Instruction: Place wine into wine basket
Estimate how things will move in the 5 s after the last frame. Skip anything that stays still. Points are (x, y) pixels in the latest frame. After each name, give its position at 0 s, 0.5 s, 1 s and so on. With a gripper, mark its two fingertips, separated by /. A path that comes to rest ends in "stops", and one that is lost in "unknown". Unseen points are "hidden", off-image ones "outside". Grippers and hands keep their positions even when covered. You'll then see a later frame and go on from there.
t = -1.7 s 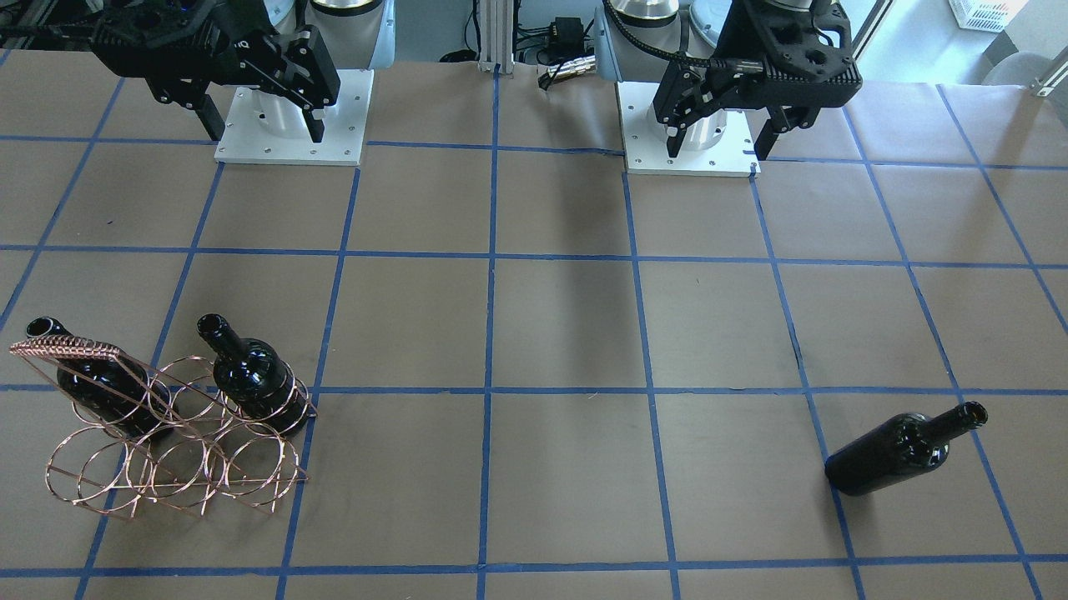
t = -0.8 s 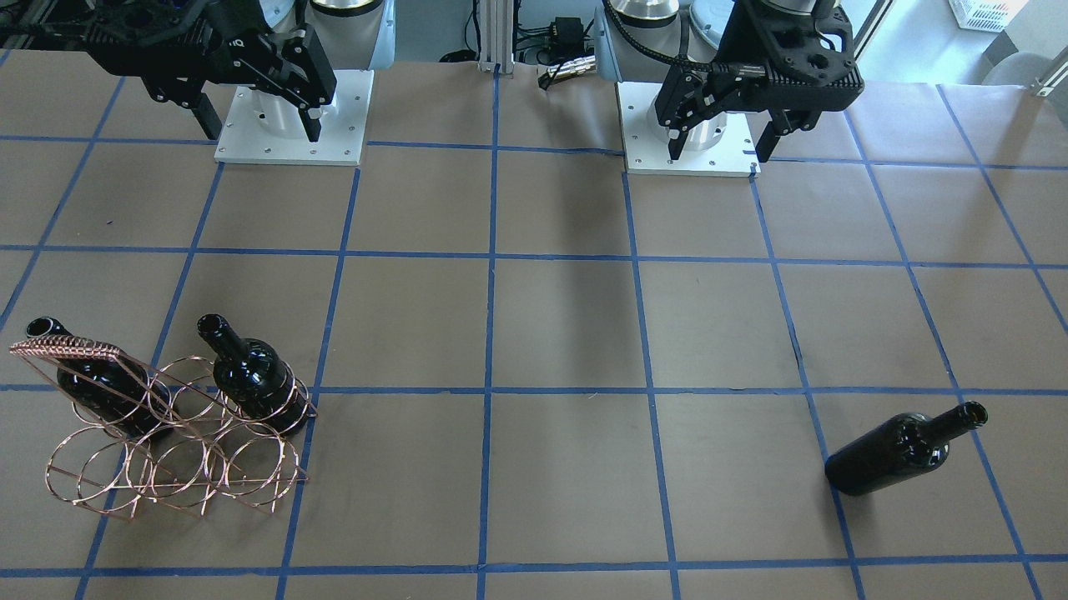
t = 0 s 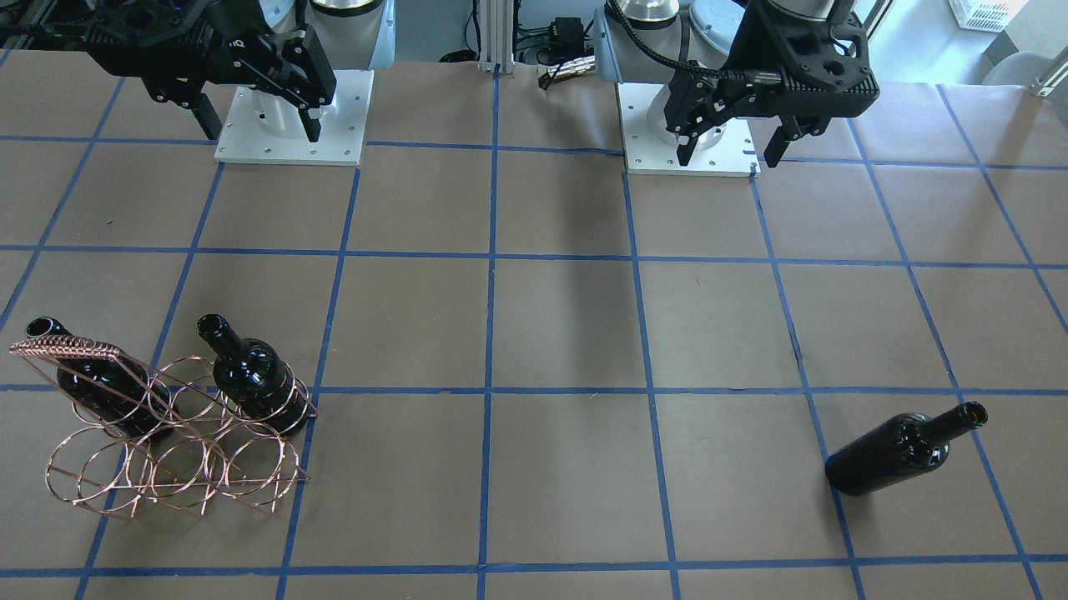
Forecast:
robot's left gripper: (767, 164)/(688, 163) (870, 197)/(792, 200) (977, 263)/(896, 262) (990, 355)/(912, 350) (974, 403)/(900, 395) (974, 421)/(900, 409) (973, 423)/(910, 412) (965, 424)/(916, 416) (971, 435)/(921, 428) (969, 437)/(922, 429) (955, 433)/(930, 429)

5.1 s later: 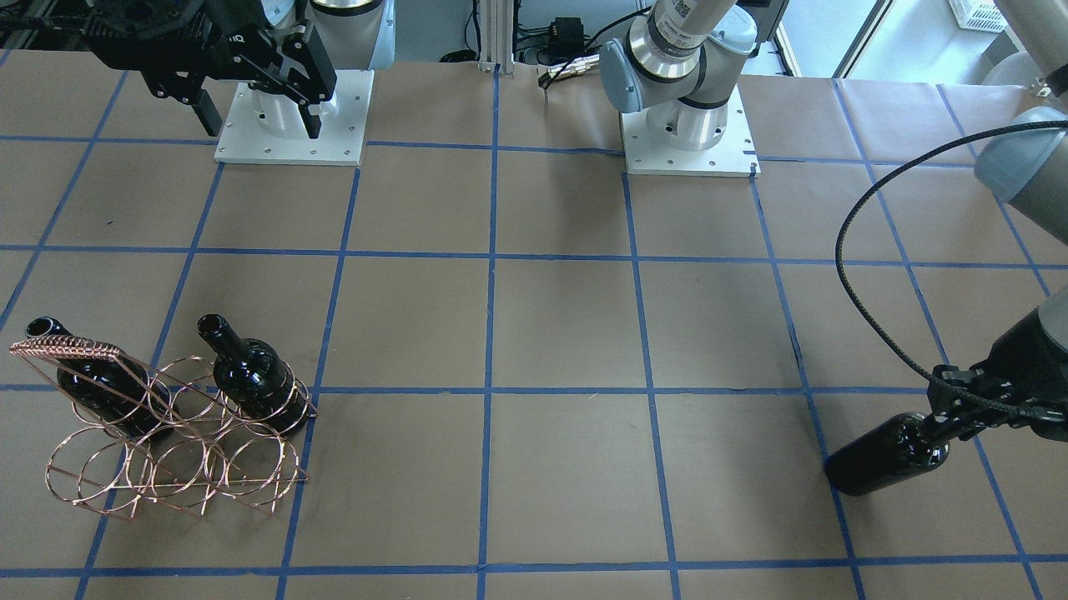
dark wine bottle: (896, 452) (861, 437) (826, 422) (697, 376) (584, 335) (554, 321) (535, 310) (532, 304) (529, 299) (528, 293) (529, 288)
robot's left gripper: (955, 433)/(930, 429) (947, 420)/(921, 416) (871, 391)/(843, 388) (729, 345)/(702, 343) (601, 302)/(575, 301) (561, 286)/(537, 285) (556, 283)/(532, 282) (548, 276)/(524, 274) (547, 271)/(523, 269) stops

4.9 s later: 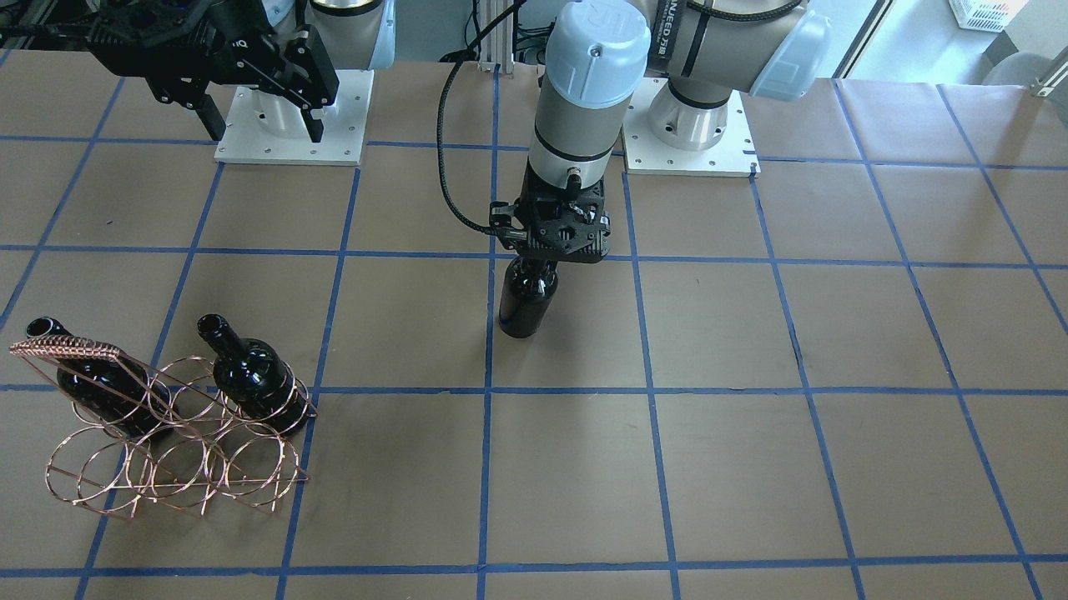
dark wine bottle: (529, 288) (527, 287) (524, 285) (521, 283) (521, 283) (521, 283) (521, 283) (521, 283) (520, 283) (518, 282) (497, 271)
robot's left gripper: (548, 265)/(525, 263) (555, 263)/(516, 260) (564, 260)/(509, 255) (609, 234)/(531, 229) (748, 227)/(665, 227) (842, 219)/(758, 219) (835, 210)/(754, 210) stops
robot's right gripper: (318, 139)/(228, 137) (319, 139)/(228, 136) (319, 138)/(227, 135) (320, 135)/(229, 132) (353, 137)/(265, 136) (465, 149)/(383, 147) (545, 177)/(470, 174) (557, 210)/(487, 207) (561, 249)/(499, 246) (540, 241)/(502, 239) (533, 234)/(509, 233)

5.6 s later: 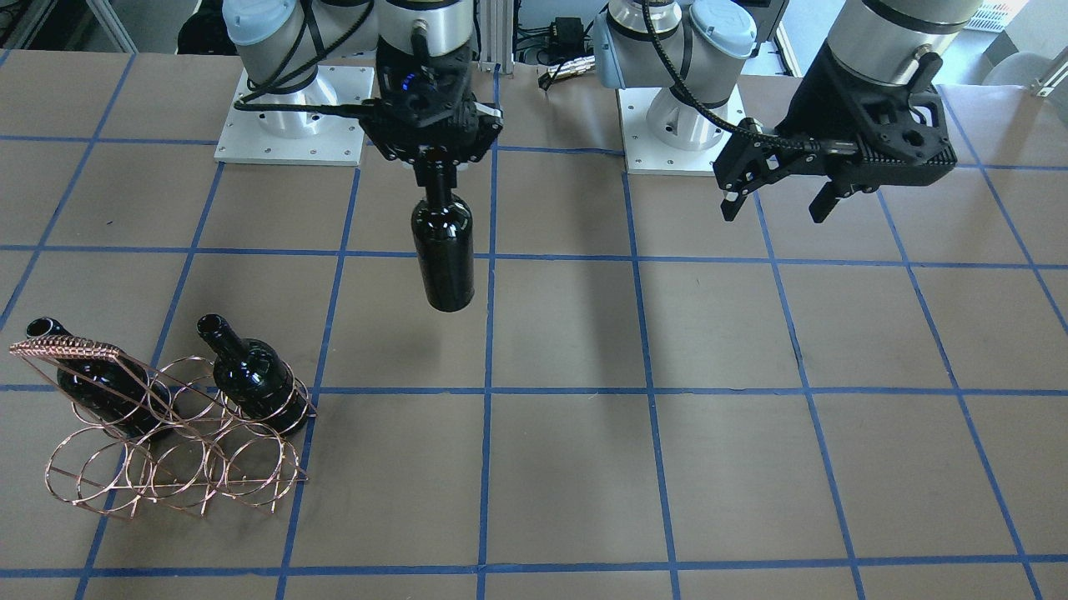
dark wine bottle: (442, 242) (273, 217) (191, 235) (167, 283) (144, 332) (142, 348) (148, 357) (164, 373) (177, 387) stops
robot's left gripper: (809, 216)/(728, 215) (771, 204)/(688, 201) (776, 198)/(692, 196) stops
robot's right gripper: (454, 182)/(426, 182) (262, 131)/(230, 134) (115, 178)/(79, 182) (87, 252)/(50, 255) (94, 274)/(58, 278) (103, 287)/(67, 290) (109, 303)/(75, 305) (138, 331)/(105, 335) (149, 344)/(117, 347) (156, 348)/(124, 352) (153, 334)/(65, 340)

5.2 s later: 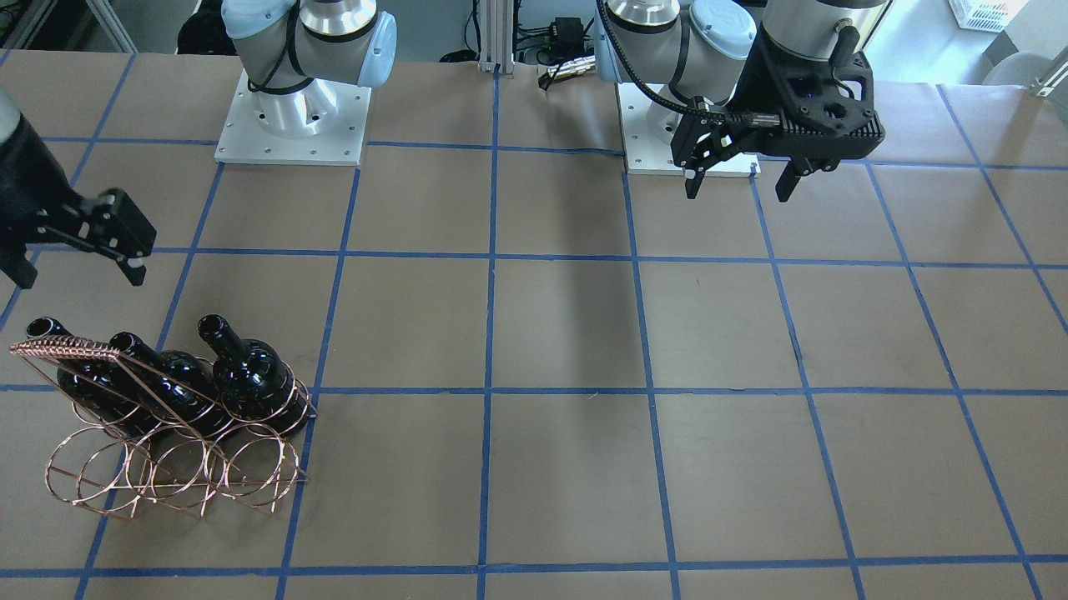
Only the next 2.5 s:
robot's right gripper: (140, 282)/(37, 285) (192, 152)/(89, 146) (251, 134)/(151, 128) stops

